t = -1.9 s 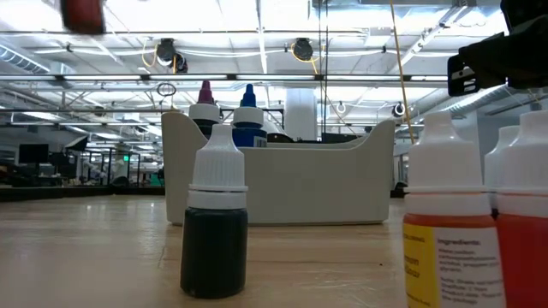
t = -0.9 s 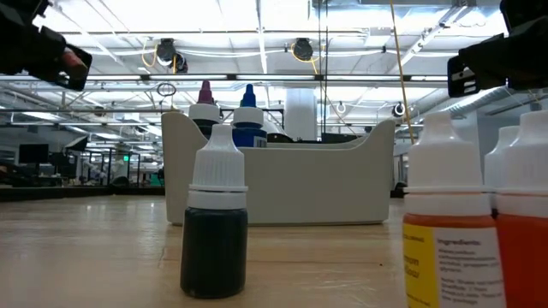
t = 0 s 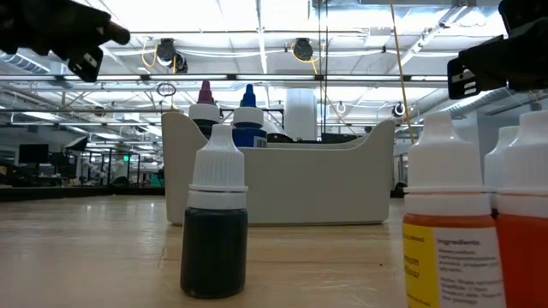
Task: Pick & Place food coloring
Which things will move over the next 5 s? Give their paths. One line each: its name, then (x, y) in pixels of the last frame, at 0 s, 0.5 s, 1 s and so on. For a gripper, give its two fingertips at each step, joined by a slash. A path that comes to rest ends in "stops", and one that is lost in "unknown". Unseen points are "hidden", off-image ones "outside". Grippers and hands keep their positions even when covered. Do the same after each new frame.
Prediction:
small red food coloring bottle: (112, 32) hidden (333, 103) (325, 138) (320, 141) (322, 135) (328, 99) (331, 139) hidden hidden hidden
robot's left gripper: (118, 27)/(111, 19) outside (340, 72)/(342, 66) (334, 134)/(337, 133) (330, 136)/(332, 135) (333, 130)/(335, 129) (345, 99)/(349, 96) (339, 123)/(344, 121) (335, 147)/(340, 148) (344, 168)/(350, 170) (342, 195)/(348, 198)

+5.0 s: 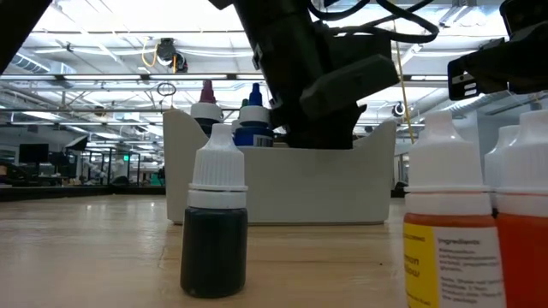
robot's left gripper: (342, 195)/(348, 198) (337, 170)/(351, 173) outside outside outside (60, 7)/(59, 7) (67, 26)/(63, 24) (90, 64)/(90, 63) (103, 63)/(96, 60) (105, 50)/(98, 47) (105, 50)/(99, 46)
robot's right gripper: (470, 59)/(470, 59) (470, 58)/(470, 58) (470, 58)/(470, 58) (470, 58)/(470, 58) (469, 57)/(469, 57) (469, 57)/(469, 57) (449, 59)/(449, 59) outside outside outside (67, 13)/(114, 73)

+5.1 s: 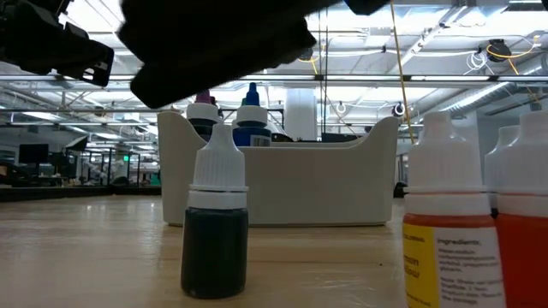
small dark green food coloring bottle: (216, 214) (216, 214) (216, 214) (282, 132) (348, 50) (396, 25) (418, 86) (389, 93) (335, 80) (287, 121) hidden
robot's left gripper: (105, 49)/(98, 46) (106, 49)/(99, 46) (106, 49)/(99, 46) (106, 49)/(99, 46) (106, 48)/(99, 45) (106, 48)/(99, 46) (110, 27)/(103, 24) (110, 27)/(103, 23) (120, 33)/(114, 30) stops
robot's right gripper: (89, 48)/(128, 95) (151, 149)/(167, 156) (166, 201)/(175, 193) (171, 197)/(174, 194) outside (411, 35)/(408, 42) (420, 71)/(417, 75) (397, 74)/(395, 78) (329, 61)/(329, 65) (281, 126)/(283, 127) (281, 154)/(283, 155)

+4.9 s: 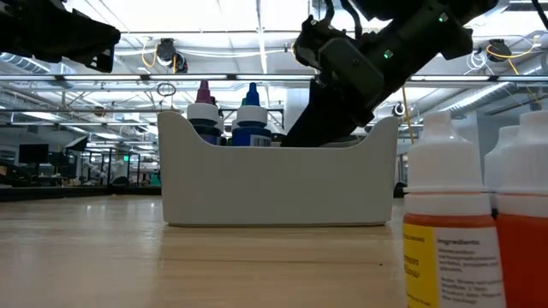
robot's left gripper: (120, 32)/(114, 29) (120, 29)/(115, 26) (120, 29)/(115, 26) (120, 29)/(114, 26) (120, 29)/(114, 26) (120, 28)/(114, 26) (119, 30)/(114, 27) (119, 33)/(113, 30) (119, 35)/(113, 33) (139, 87)/(135, 85) outside
robot's right gripper: (281, 153)/(283, 154) (283, 159)/(285, 160) (282, 171)/(284, 171) (277, 186)/(279, 186) (275, 187)/(279, 186) (271, 144)/(275, 147) (320, 52)/(318, 57) (435, 11)/(435, 11) (445, 40)/(445, 40) (446, 54)/(445, 54) (429, 63)/(429, 63)

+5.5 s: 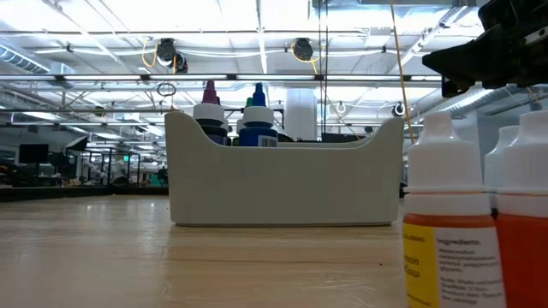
robot's left gripper: outside outside outside outside outside outside outside outside (89, 65)/(82, 59) outside (331, 30)/(333, 23)

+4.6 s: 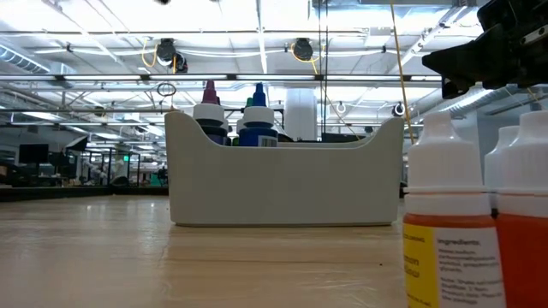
small purple food coloring bottle: hidden (324, 103) (330, 133) hidden hidden hidden hidden hidden hidden hidden hidden
robot's left gripper: outside (338, 63)/(339, 59) (338, 138)/(341, 138) (355, 147)/(358, 148) (350, 172)/(353, 173) (350, 174)/(356, 177) (295, 69)/(294, 63) outside (128, 61)/(128, 61) (126, 78)/(125, 78) (130, 77)/(130, 77)
robot's right gripper: (429, 66)/(429, 66) (430, 68)/(430, 68) (430, 68)/(430, 68) (430, 67)/(430, 67) (429, 68)/(429, 68) (429, 68)/(429, 68) (429, 68)/(429, 68) (429, 68)/(429, 68) (429, 68)/(429, 68) (429, 81)/(429, 81) (427, 84)/(427, 84)

